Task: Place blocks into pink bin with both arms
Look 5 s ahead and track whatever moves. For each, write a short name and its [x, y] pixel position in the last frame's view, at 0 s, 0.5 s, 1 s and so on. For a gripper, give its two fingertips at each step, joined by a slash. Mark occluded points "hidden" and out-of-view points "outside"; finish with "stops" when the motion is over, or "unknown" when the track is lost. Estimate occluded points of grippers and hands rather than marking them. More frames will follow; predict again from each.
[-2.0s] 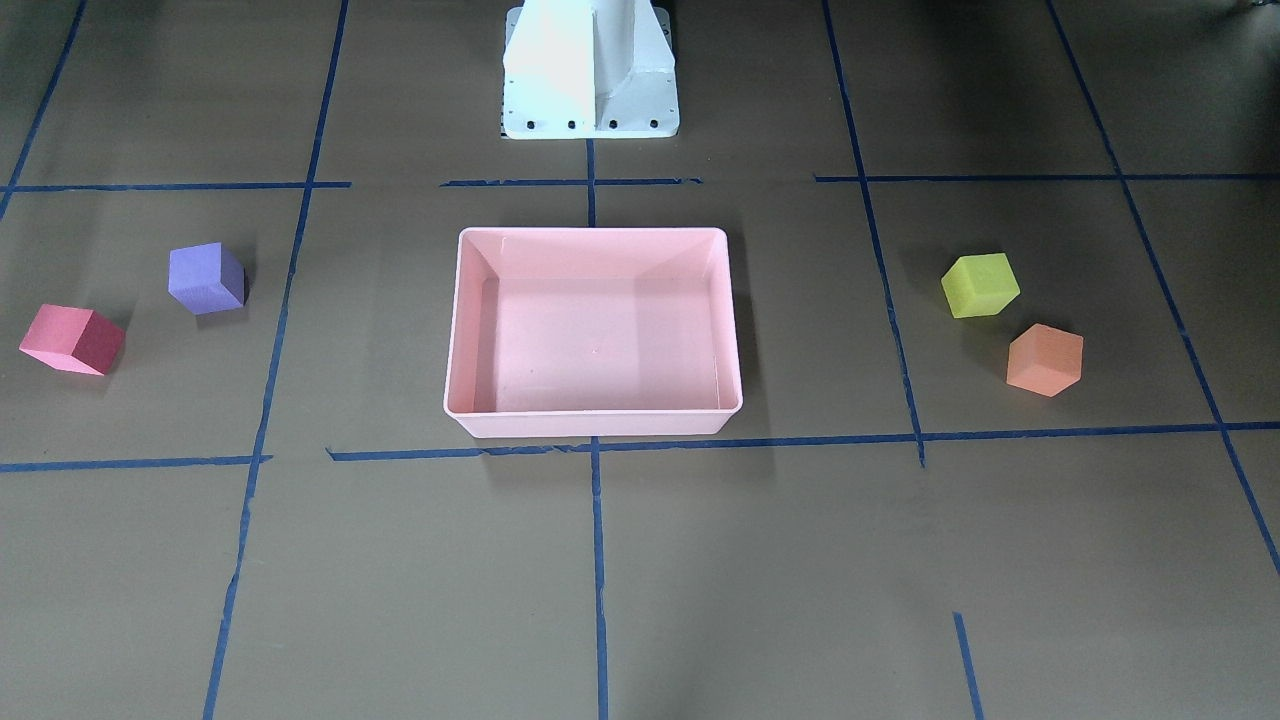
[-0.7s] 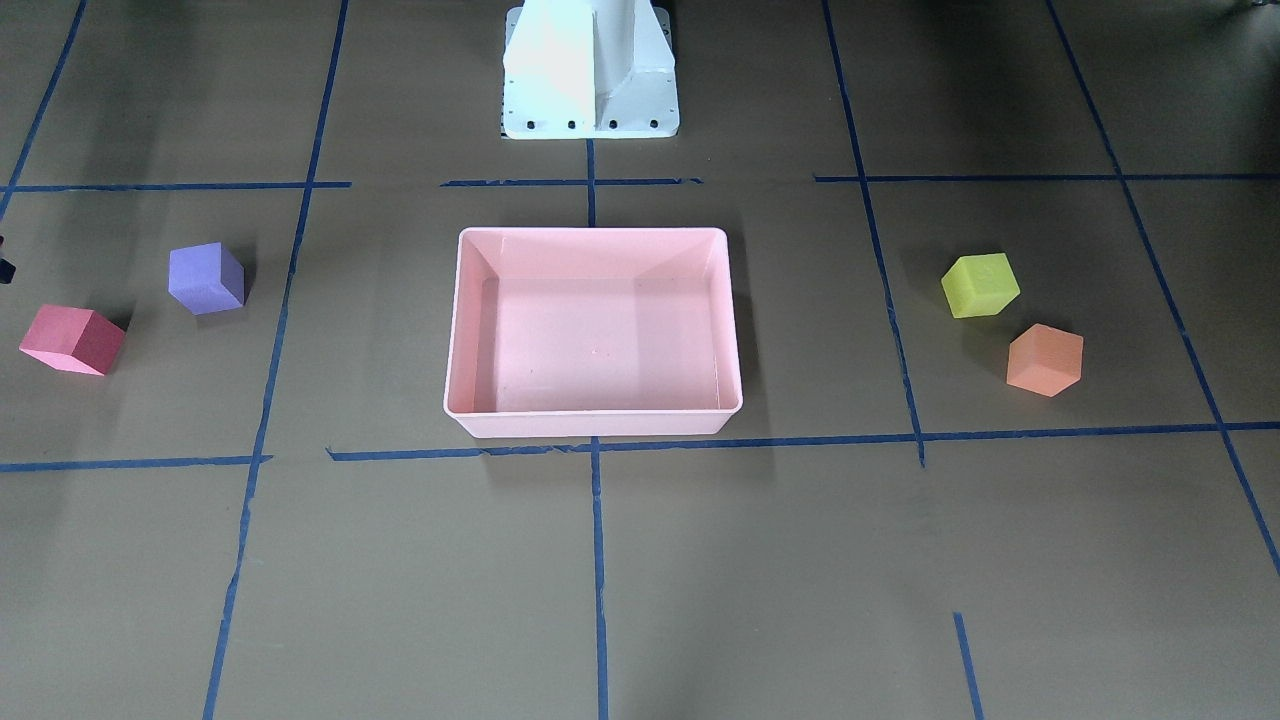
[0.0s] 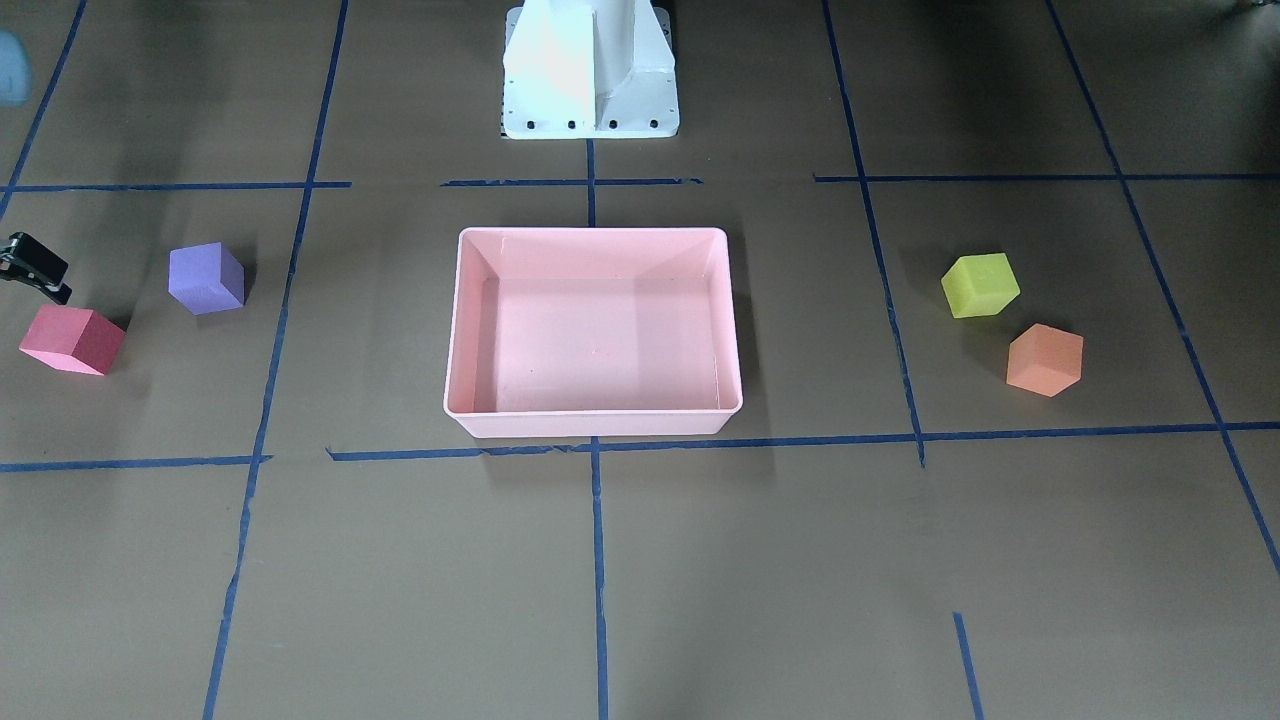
red block: [72, 340] [72, 340] [67, 339] [60, 338] [88, 345] [232, 325] [384, 303] [512, 287] [556, 293] [600, 299] [622, 302]
robot's left gripper: outside outside outside outside outside outside outside outside outside/[1205, 253] [1185, 327]/[1113, 307] [1107, 362]/[1039, 346]
robot's right gripper: [68, 301]/outside [86, 314]/[8, 312] [93, 323]/[16, 322] [103, 328]/[28, 328] [115, 336]/[63, 338] [183, 329]/[129, 334] [379, 299]/[324, 298] [565, 274]/[515, 267] [606, 272]/[533, 261] [513, 281]/[431, 277] [434, 283]/[348, 285]

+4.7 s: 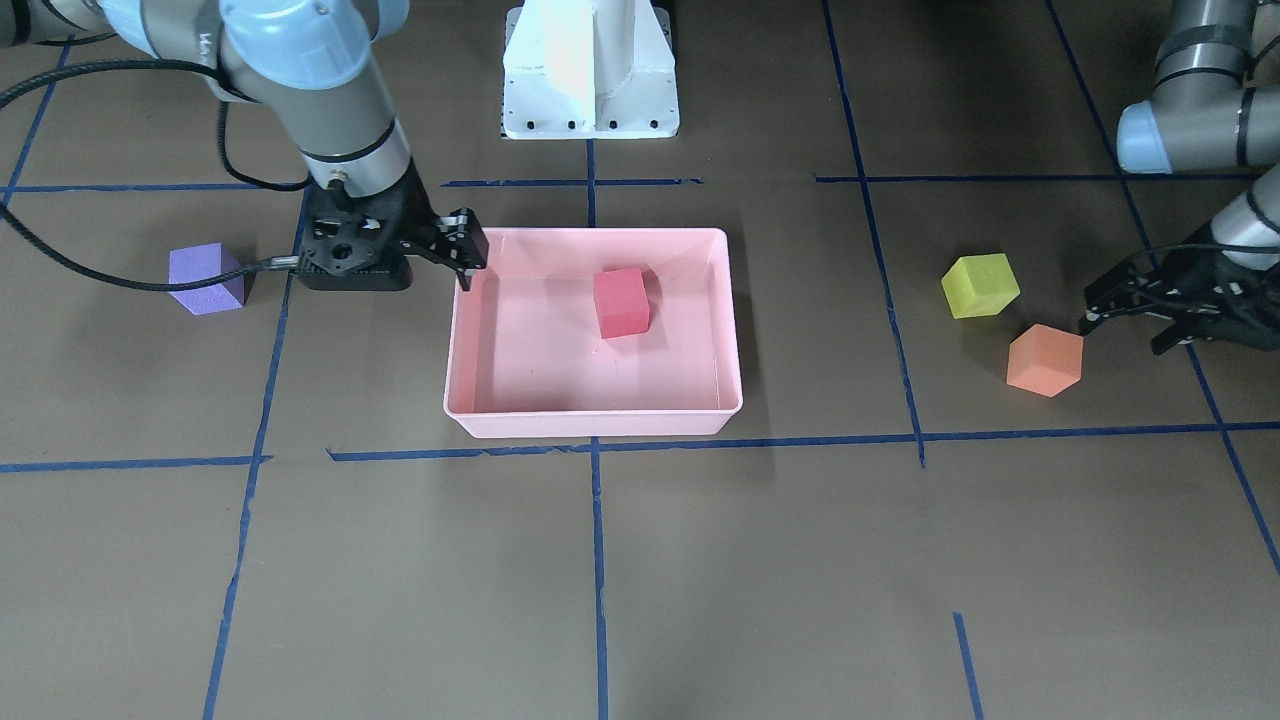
purple block: [206, 278] [206, 278] [206, 278] [206, 278] [206, 278] [206, 278] [206, 278] [206, 278] [206, 278] [214, 278] [256, 281]
orange block: [1044, 360] [1043, 360] [1019, 355] [942, 339] [865, 323] [745, 331] [595, 357] [580, 360] stops
robot's left gripper: [1148, 352]/[1079, 335] [1080, 366]/[1014, 350] [1051, 379]/[1003, 368] [1015, 387]/[974, 377] [917, 352]/[871, 350] [745, 310]/[697, 314] [721, 295]/[645, 301] stops
robot's right gripper: [464, 283]/[380, 282] [413, 285]/[328, 288] [397, 288]/[312, 292] [335, 298]/[246, 307] [214, 288]/[122, 304] [165, 272]/[78, 293] [179, 279]/[97, 293] [214, 290]/[136, 302] [227, 283]/[151, 295] [234, 271]/[160, 283] [238, 275]/[190, 283]

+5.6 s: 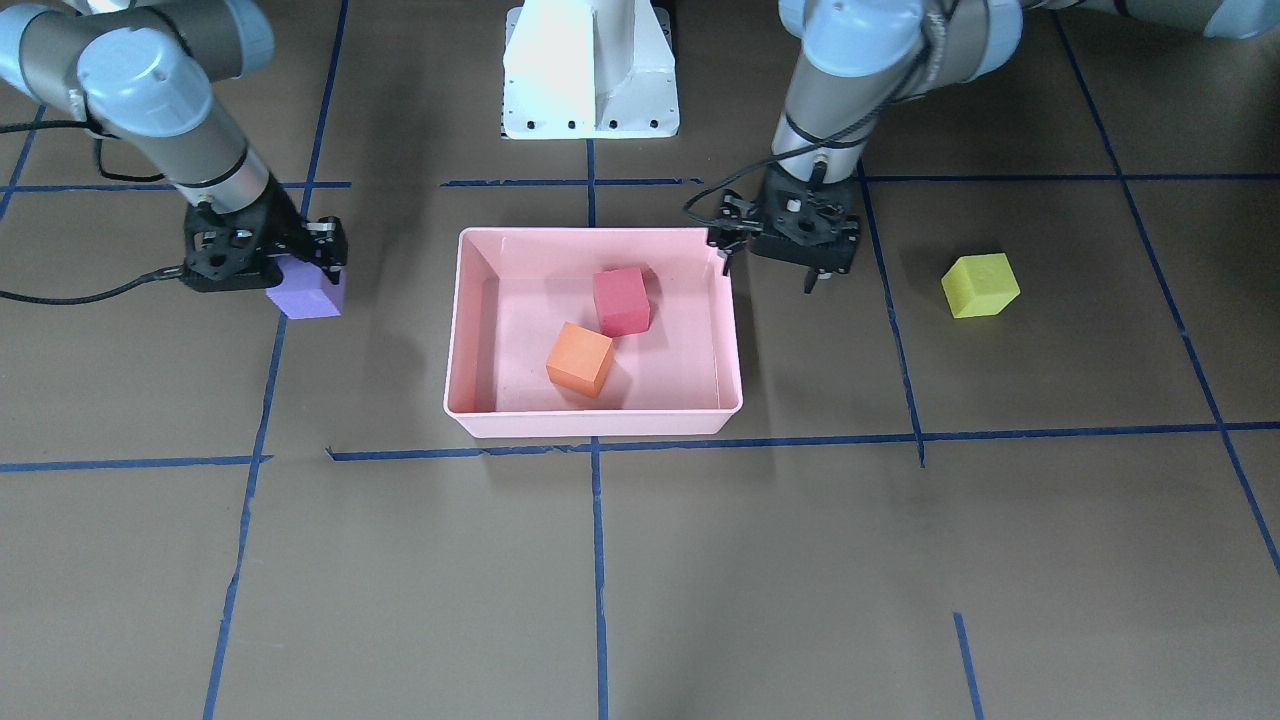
purple block: [306, 284] [384, 267] [466, 263] [559, 287] stops
yellow block: [980, 284] [980, 284] [980, 284] [980, 284] [980, 284] [980, 284] [977, 287] [967, 302] [906, 315] [801, 329] [697, 343]
robot's left gripper: [797, 296]/[723, 281] [943, 321]/[869, 292] [1036, 302]/[963, 277] [1056, 274]/[988, 270] [1030, 268]/[967, 269] [1018, 272]/[957, 274] [1000, 280]/[944, 282] [978, 290]/[942, 290] [923, 318]/[883, 315] [795, 303]/[751, 300] [709, 294]/[656, 293]
robot's right gripper: [331, 279]/[283, 282] [432, 256]/[381, 252] [538, 254]/[484, 246] [565, 251]/[489, 240] [552, 247]/[476, 238] [538, 246]/[463, 236] [534, 248]/[459, 238] [530, 241]/[454, 232] [469, 246]/[388, 247] [347, 275]/[260, 285] [257, 278]/[165, 293]

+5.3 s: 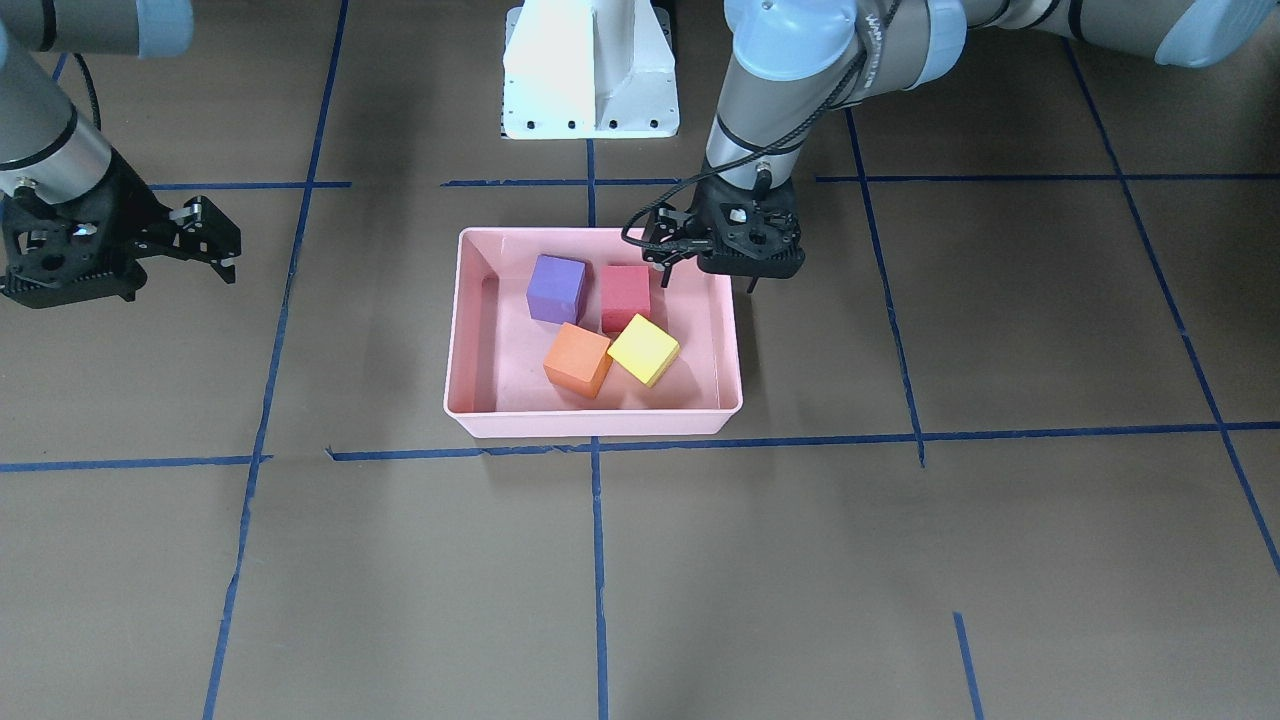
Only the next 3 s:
robot's left gripper: [738, 296]/[662, 292] [861, 310]/[783, 293] [1095, 330]/[1011, 299] outside/[1238, 270] outside outside outside
robot's right gripper: [226, 276]/[132, 293] [87, 264]/outside outside outside outside stops

